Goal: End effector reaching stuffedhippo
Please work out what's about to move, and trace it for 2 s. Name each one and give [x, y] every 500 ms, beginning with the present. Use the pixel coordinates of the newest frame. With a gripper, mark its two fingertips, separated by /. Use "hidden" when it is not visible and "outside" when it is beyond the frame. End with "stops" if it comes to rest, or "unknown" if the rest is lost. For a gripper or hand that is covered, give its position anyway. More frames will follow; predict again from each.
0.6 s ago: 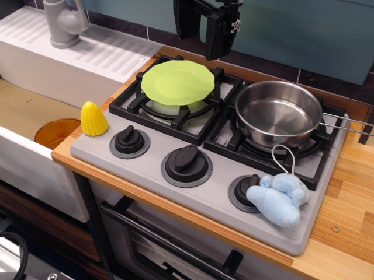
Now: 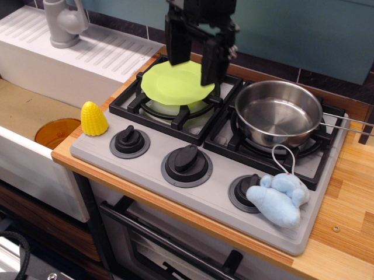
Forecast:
black robot gripper: [179, 62]/[210, 84] [221, 90]/[267, 119] [257, 127]/[311, 163] [269, 151]/[320, 184] [264, 176]/[312, 209]

